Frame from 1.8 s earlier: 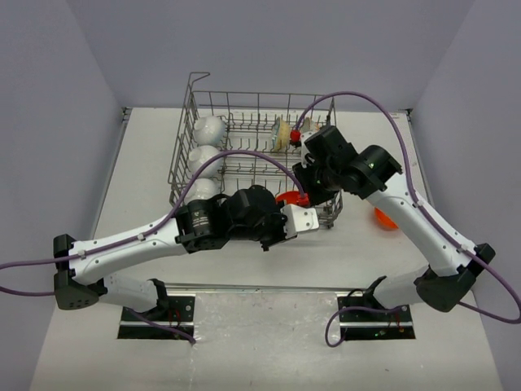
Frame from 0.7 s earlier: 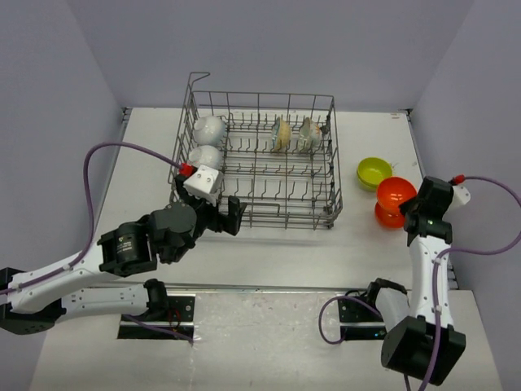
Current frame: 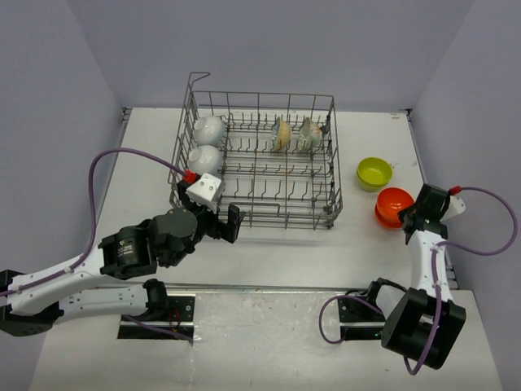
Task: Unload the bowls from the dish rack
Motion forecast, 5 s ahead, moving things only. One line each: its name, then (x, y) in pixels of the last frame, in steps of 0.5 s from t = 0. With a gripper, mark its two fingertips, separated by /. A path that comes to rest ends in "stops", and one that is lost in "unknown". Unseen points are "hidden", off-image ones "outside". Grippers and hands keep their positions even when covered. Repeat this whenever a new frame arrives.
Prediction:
yellow and blue patterned bowl: (281, 134) (281, 134) (281, 134) (281, 134) (281, 134) (281, 134) (281, 134) (281, 133) (281, 132) (275, 132) (269, 129)
orange-flower patterned bowl: (309, 134) (309, 134) (309, 134) (309, 134) (309, 134) (309, 134) (309, 134) (309, 133) (309, 131) (303, 130) (296, 129)
robot's left gripper: (213, 196)/(244, 212) (216, 196)/(247, 214) (227, 196)/(258, 211) (247, 163)/(277, 169) (265, 118)/(291, 119) (265, 127)/(279, 126) (278, 129)/(288, 127) (287, 131)/(289, 130) (285, 129)/(286, 129) (280, 128)/(280, 128) (273, 125)/(273, 125)
robot's right gripper: (407, 217)/(408, 218) (402, 216)/(407, 225) (401, 200)/(415, 224) (380, 173)/(395, 191) (354, 185)/(367, 195) (346, 187)/(359, 194) (344, 188)/(358, 194) stops

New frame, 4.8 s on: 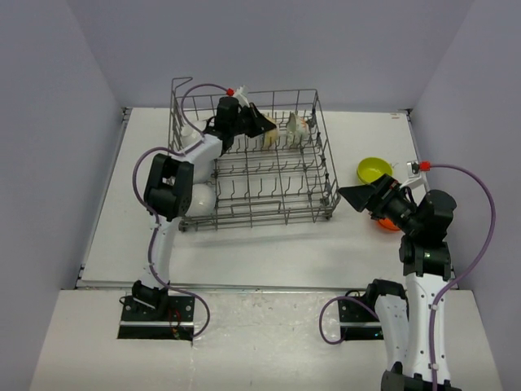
yellow and blue patterned bowl: (270, 130) (268, 127) (274, 114) (296, 129) (315, 174) (319, 198) (324, 202) (335, 226) (343, 235) (346, 241) (344, 243)
robot's left gripper: (274, 126)/(274, 126) (272, 124)/(272, 124) (270, 103)/(270, 103) (321, 162)/(321, 162) (320, 207)/(320, 207) (323, 221)/(323, 221) (302, 183)/(311, 217) (224, 138)/(260, 154) (228, 141)/(262, 153) (239, 128)/(271, 132) (255, 123)/(285, 121)
robot's right gripper: (341, 189)/(355, 195) (340, 189)/(354, 195) (340, 189)/(354, 195) (358, 132)/(379, 136) (329, 164)/(356, 163) (326, 199)/(333, 197) (347, 192)/(349, 192) (344, 235)/(346, 235) (353, 244)/(354, 245) (354, 250)/(356, 253) (352, 227)/(363, 252)

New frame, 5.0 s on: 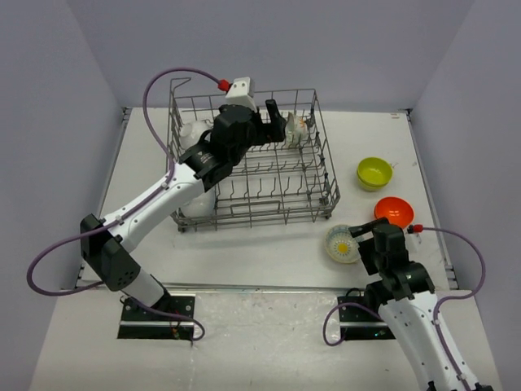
orange-flower patterned bowl: (296, 129) (296, 129) (296, 129) (296, 129) (298, 128) (299, 124) (303, 110) (328, 138) (314, 207) (307, 226) (330, 221)
robot's left gripper: (254, 123)/(284, 121) (272, 107)/(296, 102) (287, 124)/(306, 119) (299, 125)/(307, 121) (301, 124)/(301, 124) (299, 123)/(299, 123) (299, 105)/(299, 105) (332, 151)/(332, 151) (309, 233)/(309, 233) (307, 249)/(307, 249) (303, 219)/(308, 253)
robot's right gripper: (351, 229)/(362, 254) (355, 212)/(369, 233) (352, 213)/(370, 229) (349, 215)/(367, 229) (348, 215)/(367, 228) (347, 214)/(365, 227) (348, 214)/(365, 225) (362, 188)/(385, 195) (335, 191)/(359, 189) (325, 223)/(328, 222) (343, 221)/(344, 221)

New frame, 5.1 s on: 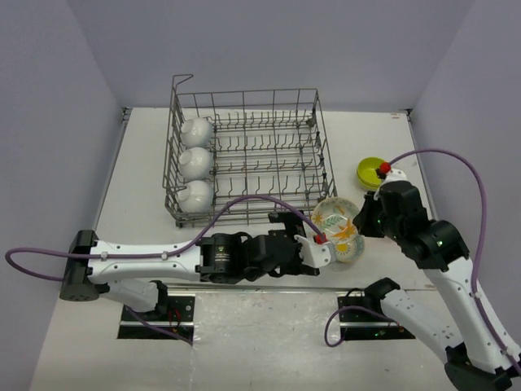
orange-flower patterned bowl: (336, 220) (342, 234) (344, 237) (344, 242) stops
robot's left gripper: (296, 215)/(305, 249) (247, 182)/(277, 203) (244, 184)/(273, 205) (243, 185)/(273, 205) (235, 174)/(267, 183) (217, 150)/(252, 152) (176, 140)/(215, 135) (129, 155)/(170, 146) (125, 163)/(165, 155) (127, 165)/(167, 157) (129, 164)/(169, 157)
robot's right gripper: (355, 220)/(356, 220) (359, 244)/(360, 245) (357, 250)/(358, 250) (348, 238)/(361, 255) (353, 222)/(371, 244) (336, 194)/(358, 204) (247, 163)/(267, 165) (205, 185)/(227, 190) (198, 192)/(219, 199) (194, 193)/(211, 203) (194, 192)/(211, 202)

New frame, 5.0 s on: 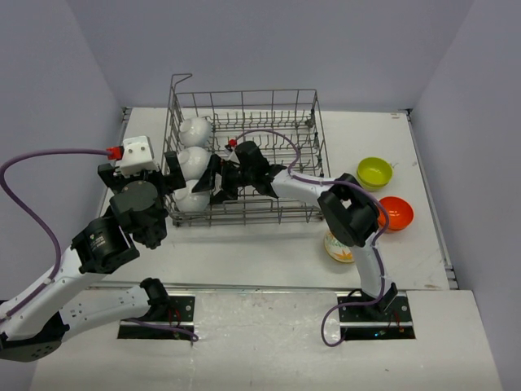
robot's right gripper: (193, 192)/(210, 202) (196, 191)/(215, 201) (197, 192)/(218, 202) (188, 190)/(212, 196) (192, 191)/(216, 197) (189, 195)/(214, 200) (183, 195)/(206, 201) (184, 197)/(204, 205) (185, 195)/(201, 203) (184, 196)/(196, 202) (178, 189)/(185, 193)

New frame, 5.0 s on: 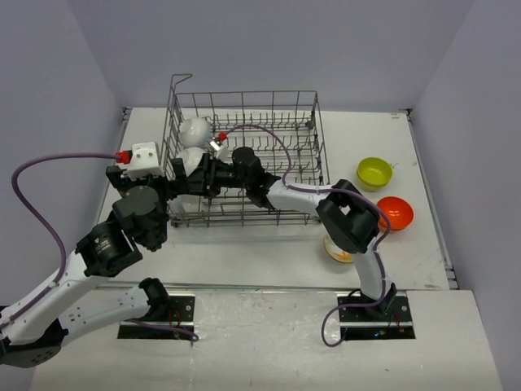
white bowl: (184, 200) (184, 200) (183, 200) (183, 203) (182, 207) (184, 196) (189, 185) (205, 183) (233, 194) (268, 241) (284, 266)
robot's left gripper: (137, 166)/(176, 162) (137, 166)/(176, 162) (137, 166)/(176, 162) (135, 166)/(174, 162) (134, 166)/(173, 161) (133, 166)/(173, 161) (134, 166)/(173, 160) (127, 168)/(165, 159) stops
robot's right gripper: (178, 189)/(185, 193) (177, 194)/(185, 198) (175, 198)/(179, 200) (178, 198)/(178, 198) (180, 199)/(181, 199) (189, 189)/(189, 190) (192, 179)/(193, 179) (200, 169)/(200, 169) (230, 202)/(230, 201) (268, 259)/(269, 259) (274, 278)/(275, 278)

